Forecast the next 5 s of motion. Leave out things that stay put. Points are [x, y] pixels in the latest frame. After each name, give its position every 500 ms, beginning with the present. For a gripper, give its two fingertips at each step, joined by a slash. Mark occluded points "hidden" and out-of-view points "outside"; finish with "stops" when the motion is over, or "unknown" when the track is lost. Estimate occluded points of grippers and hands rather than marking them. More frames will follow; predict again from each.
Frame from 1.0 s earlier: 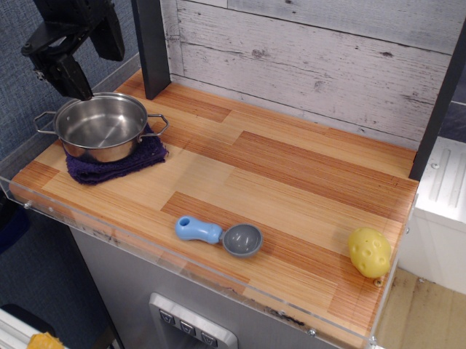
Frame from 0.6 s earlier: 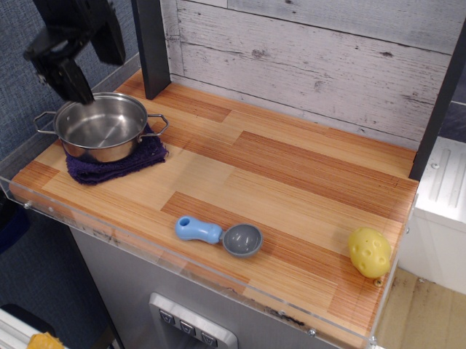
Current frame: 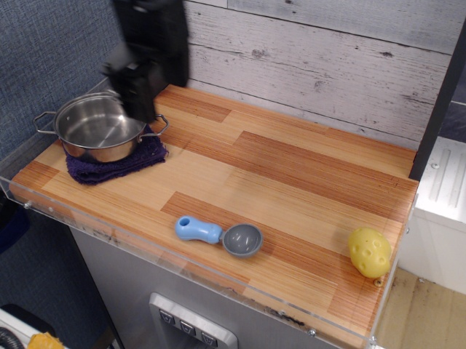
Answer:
yellow toy potato: [369, 252] [369, 252] [369, 252] [369, 252] [368, 252] [367, 252] [367, 250] [365, 243] [359, 218] [322, 157] [282, 97]
black robot gripper: [146, 120]/[178, 84] [248, 166]/[278, 126] [307, 209]/[337, 167] [345, 250]/[373, 207] [349, 262]/[373, 223] [353, 274]/[372, 239] [352, 273]/[371, 241] [349, 264]/[368, 235] [340, 238]/[360, 209] [301, 177]/[320, 149] [264, 117]/[282, 89]

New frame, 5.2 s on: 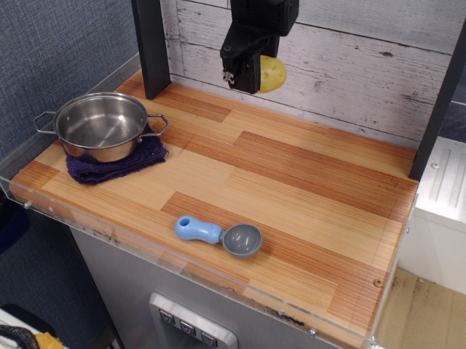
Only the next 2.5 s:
yellow toy potato: [267, 73] [249, 79] [231, 95] [228, 111] [230, 118] [230, 119]
black robot gripper: [249, 92]/[267, 65] [234, 96]/[250, 71] [217, 110]/[233, 85] [216, 125]/[231, 101] [219, 131]/[233, 108] [219, 141]/[235, 109]

